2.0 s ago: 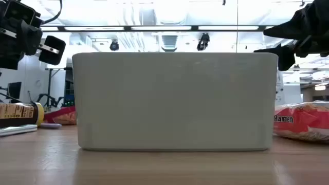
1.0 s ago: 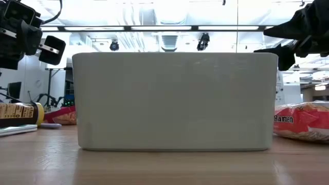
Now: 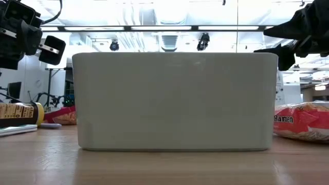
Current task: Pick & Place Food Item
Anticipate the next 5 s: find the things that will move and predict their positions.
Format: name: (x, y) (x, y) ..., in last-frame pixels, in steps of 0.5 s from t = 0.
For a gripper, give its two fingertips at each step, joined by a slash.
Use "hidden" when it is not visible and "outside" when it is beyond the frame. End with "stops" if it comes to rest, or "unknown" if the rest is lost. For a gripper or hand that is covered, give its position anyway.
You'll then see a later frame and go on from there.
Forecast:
robot's right gripper: (263, 34)/(254, 53) outside/(264, 4) outside/(251, 21) (231, 10)/(234, 32) (217, 34)/(224, 49) (209, 60)/(216, 67) (210, 63)/(203, 54) (215, 38)/(219, 32) (229, 36)/(233, 36) (234, 55)/(236, 51) (233, 65)/(237, 58)

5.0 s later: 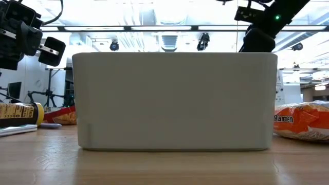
robot's right gripper: (233, 65)/(237, 58) (240, 78)/(245, 73) (239, 92)/(241, 87) (238, 109)/(238, 104) (241, 118)/(241, 113) (241, 121)/(241, 116) (243, 121)/(244, 119) (244, 119)/(244, 119) (236, 105)/(236, 105) (232, 71)/(232, 71) (224, 36)/(224, 36)

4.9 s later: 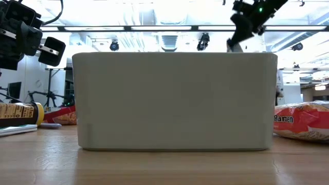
blue and white snack packet: (235, 58) (210, 50) (194, 45) hidden hidden hidden hidden hidden hidden hidden hidden
robot's right gripper: (228, 44)/(228, 44) (204, 17)/(204, 17) (185, 50)/(185, 50) (183, 65)/(183, 65) (183, 66)/(185, 67) (184, 56)/(186, 58) (208, 34)/(208, 38) (235, 39)/(235, 45) (246, 34)/(246, 41) (266, 48)/(264, 55) (266, 81)/(267, 84)

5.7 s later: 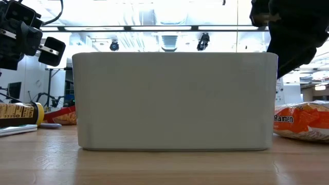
red-orange ramen packet: (304, 122) (304, 122) (304, 122) (305, 120) (305, 118) (306, 105) (300, 88) (278, 70) (253, 37) (236, 32) (187, 37)
robot's right gripper: (258, 78)/(262, 84) (259, 103)/(264, 104) (260, 116)/(266, 114) (264, 118)/(265, 118) (263, 116)/(263, 116) (280, 88)/(280, 88) (285, 53)/(285, 53) (269, 39)/(269, 39) (250, 9)/(250, 9) (233, 7)/(234, 7) (187, 14)/(187, 14)

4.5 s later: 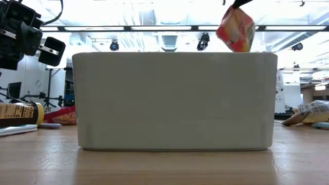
red-orange ramen packet: (236, 32) (187, 37) hidden hidden hidden hidden hidden hidden hidden hidden hidden
robot's right gripper: (233, 7)/(234, 7) (187, 14)/(187, 14) (174, 48)/(174, 48) (173, 48)/(174, 48) (170, 48)/(177, 46) (180, 50)/(187, 46) (185, 42)/(192, 38) (219, 11)/(225, 14) outside/(238, 8) (285, 41)/(285, 42) (296, 61)/(286, 59)

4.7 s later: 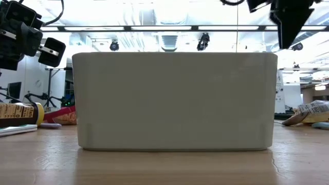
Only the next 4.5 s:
metal spoon: (291, 120) (291, 120) (291, 120) (291, 120) (291, 120) (291, 120) (290, 120) (286, 119) stops
robot's right gripper: (286, 50)/(283, 49) (304, 67)/(293, 65) (311, 98)/(299, 94) (316, 116)/(303, 111) (325, 124)/(311, 118) (323, 125)/(320, 124) (321, 123)/(321, 123) (306, 107)/(306, 107) (268, 95)/(268, 95) (249, 89)/(249, 89)

